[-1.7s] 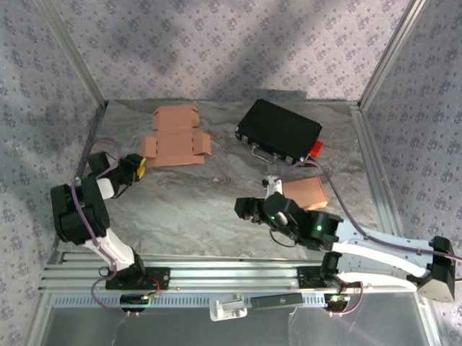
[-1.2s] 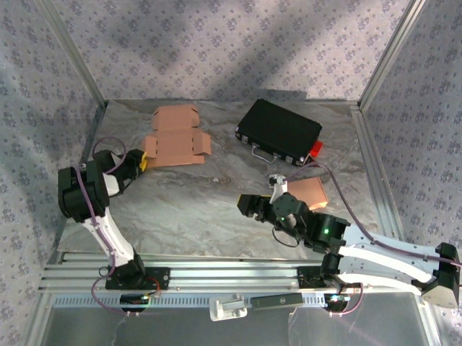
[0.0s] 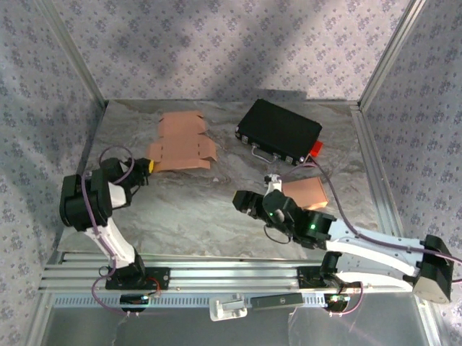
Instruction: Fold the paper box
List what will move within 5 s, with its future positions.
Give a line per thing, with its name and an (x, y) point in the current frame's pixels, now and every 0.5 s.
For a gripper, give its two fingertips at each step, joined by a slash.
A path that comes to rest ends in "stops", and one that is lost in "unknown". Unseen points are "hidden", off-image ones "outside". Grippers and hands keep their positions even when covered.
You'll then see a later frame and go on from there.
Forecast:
unfolded brown cardboard box: (182, 143) (191, 158) (196, 167) (197, 169) (198, 170) (197, 170) (223, 161) (235, 165) (236, 170) (239, 182) (238, 186)
robot's left gripper: (152, 161)/(152, 161) (167, 172)/(167, 171) (174, 191)/(174, 191) (175, 192)/(175, 192) (175, 192)/(175, 192) (175, 192)/(175, 192) (179, 185)/(184, 174) (194, 164)/(200, 158) (224, 173)/(228, 170) (218, 188)/(221, 186) (191, 193)/(198, 188)
robot's right gripper: (235, 195)/(249, 199) (226, 192)/(235, 202) (210, 198)/(217, 209) (206, 190)/(209, 198) (204, 186)/(205, 191) (203, 190)/(204, 191) (221, 174)/(221, 175) (231, 164)/(231, 165) (231, 161)/(231, 161) (226, 156)/(227, 156) (231, 159)/(232, 160)

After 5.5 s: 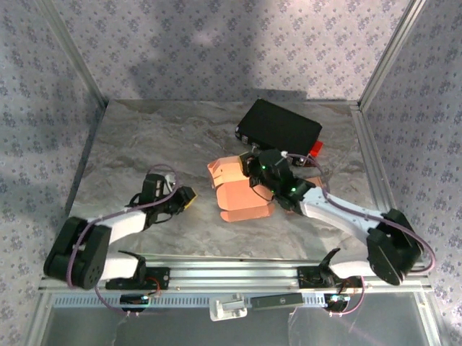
unfolded brown cardboard box: (240, 187) (242, 183) (243, 182) (245, 182) (244, 188) (240, 193) (237, 195) (237, 198) stops
robot's left gripper: (193, 198)/(196, 194) (211, 181)/(212, 176) (219, 178)/(220, 174) (223, 182)/(225, 177) (220, 186)/(223, 182) (206, 196)/(211, 191) (187, 198)/(194, 193) (182, 203)/(188, 199) (189, 199)/(194, 196) (192, 190)/(198, 190) (200, 192)/(206, 193)
robot's right gripper: (240, 158)/(240, 158) (245, 154)/(245, 155) (248, 152)/(247, 152) (249, 150)/(249, 150) (248, 155)/(248, 156) (237, 163)/(237, 163) (232, 165)/(232, 165) (230, 171)/(230, 171) stops

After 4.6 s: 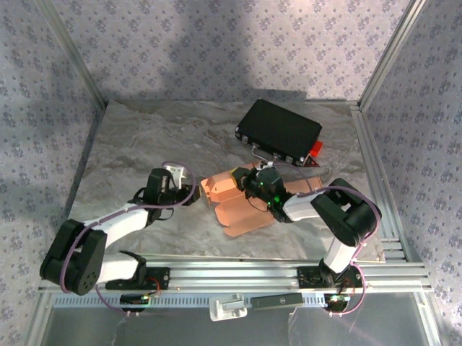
robot's left gripper: (194, 190)/(200, 190) (201, 192)/(207, 193) (205, 192)/(211, 193) (208, 192)/(213, 193) (191, 191)/(199, 193) (198, 189)/(205, 191) (209, 189)/(216, 193) (215, 190)/(222, 194) (217, 191)/(224, 195) (214, 192)/(221, 195) (216, 188)/(222, 190)

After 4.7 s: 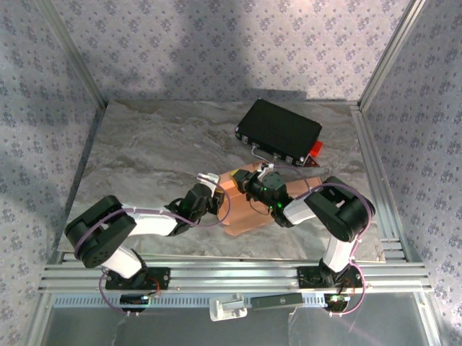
unfolded brown cardboard box: (245, 199) (244, 198) (243, 197) (243, 197) (242, 195) (237, 187) (231, 191) (231, 197) (233, 197) (233, 197) (234, 190)
robot's left gripper: (215, 190)/(222, 192) (216, 188)/(222, 189) (218, 186)/(219, 186) (217, 185)/(218, 185) (214, 185)/(214, 185) (206, 177)/(206, 177) (203, 177)/(203, 177) (204, 182)/(205, 183) (206, 180)/(207, 180) (205, 180)/(206, 180) (207, 176)/(208, 176)
robot's right gripper: (231, 174)/(231, 174) (232, 173)/(232, 173) (234, 171)/(234, 171) (234, 171)/(234, 171) (231, 172)/(231, 172) (239, 168)/(242, 179) (256, 153)/(267, 163) (254, 176)/(263, 182) (252, 184)/(261, 190) (255, 184)/(264, 190) (254, 177)/(260, 183)

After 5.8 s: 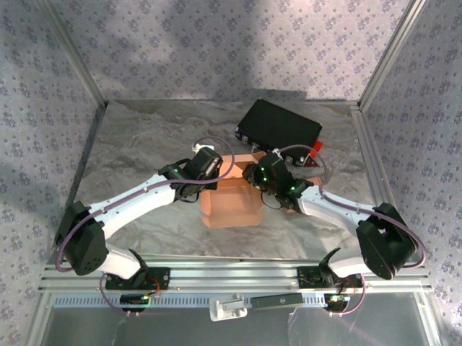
unfolded brown cardboard box: (233, 190) (228, 181) (221, 170) (221, 169) (222, 171) (221, 172) (221, 172) (222, 171) (224, 171) (227, 170) (229, 170)
robot's left gripper: (208, 174)/(209, 174) (206, 174)/(207, 174) (196, 159)/(196, 159) (204, 156)/(205, 156) stops
robot's right gripper: (245, 172)/(251, 175) (242, 173)/(247, 176) (256, 149)/(264, 151) (261, 153)/(266, 153) (257, 155)/(262, 153) (249, 157)/(254, 155) (243, 159)/(248, 156) (243, 158)/(246, 156) (246, 156)/(246, 156) (246, 156)/(250, 154) (249, 153)/(249, 153)

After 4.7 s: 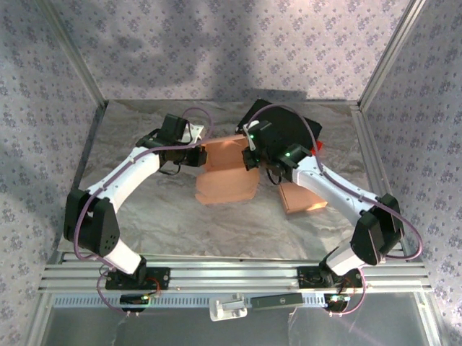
unfolded brown cardboard box: (227, 169) (230, 171) (233, 168) (233, 168) (230, 171) (230, 172) (228, 176) stops
robot's left gripper: (205, 159)/(206, 159) (207, 159)/(207, 159) (208, 156)/(209, 156) (211, 154)/(212, 154) (211, 156)/(211, 156) (211, 156)/(211, 156) (210, 157)/(211, 157) (207, 161)/(211, 161) (210, 157)/(211, 157) (201, 158)/(217, 158) (202, 165)/(209, 166)
robot's right gripper: (249, 153)/(249, 153) (250, 153)/(251, 153) (251, 147)/(254, 146) (256, 145)/(256, 145) (249, 144)/(263, 142) (252, 154)/(261, 152) (254, 154)/(255, 154) (252, 159)/(254, 159) stops

